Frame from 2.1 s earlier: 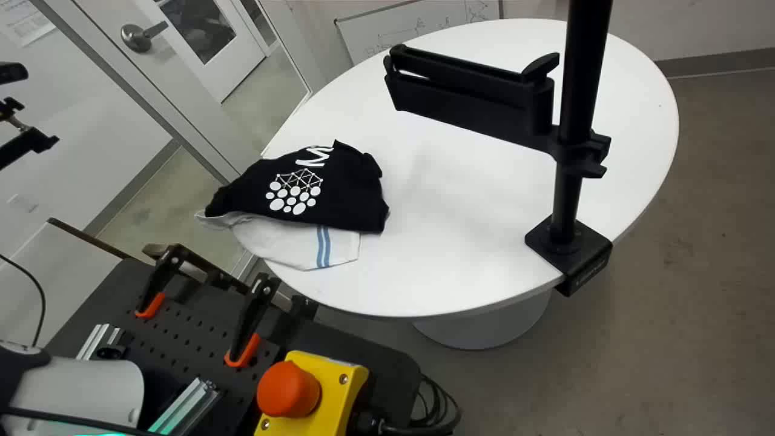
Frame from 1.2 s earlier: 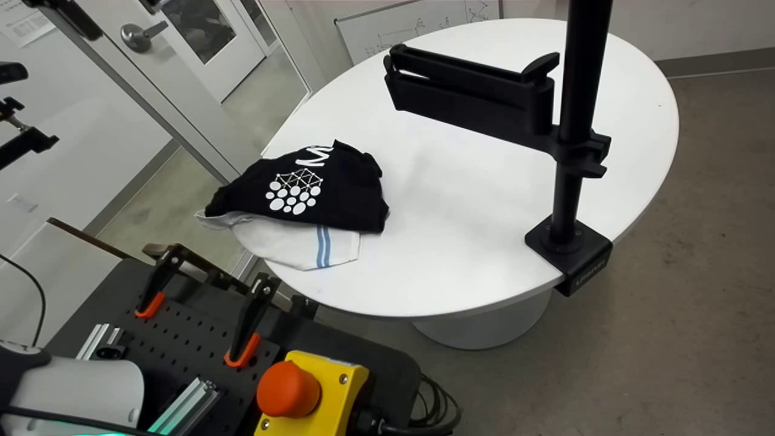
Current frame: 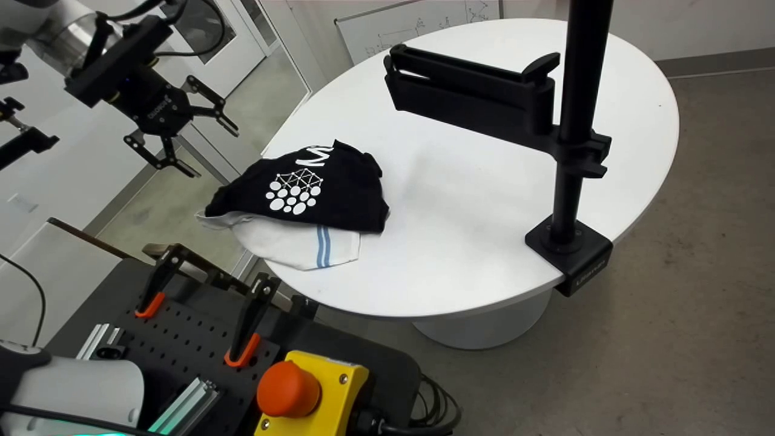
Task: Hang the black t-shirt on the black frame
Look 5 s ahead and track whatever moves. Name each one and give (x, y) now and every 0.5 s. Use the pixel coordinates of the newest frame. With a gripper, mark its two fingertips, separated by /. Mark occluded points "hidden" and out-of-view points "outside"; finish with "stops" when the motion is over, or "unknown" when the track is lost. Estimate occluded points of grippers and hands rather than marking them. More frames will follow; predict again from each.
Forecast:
black t-shirt with white logo: (308, 190) (308, 190) (308, 190) (308, 190) (309, 191) (311, 191) (313, 188) (296, 180) (265, 134) (230, 101) (194, 102)
gripper: (236, 136)/(203, 174) (248, 146)/(218, 182) (259, 158)/(229, 184) (258, 170)/(229, 189) (259, 191)/(245, 198) (255, 196)/(254, 197) (259, 187)/(258, 188) (235, 166)/(233, 166) (211, 63)/(209, 64) outside outside

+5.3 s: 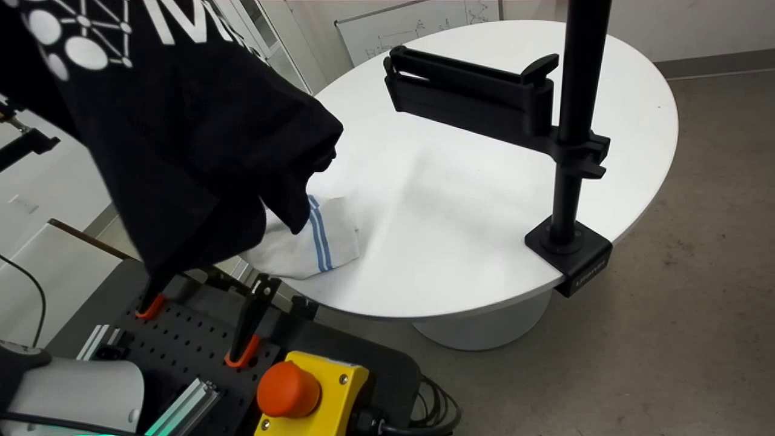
black t-shirt with white logo: (170, 103) (186, 180) (242, 151) (338, 122) (378, 84) (428, 66) (451, 70) (453, 78) (460, 87) (461, 105) (460, 107)

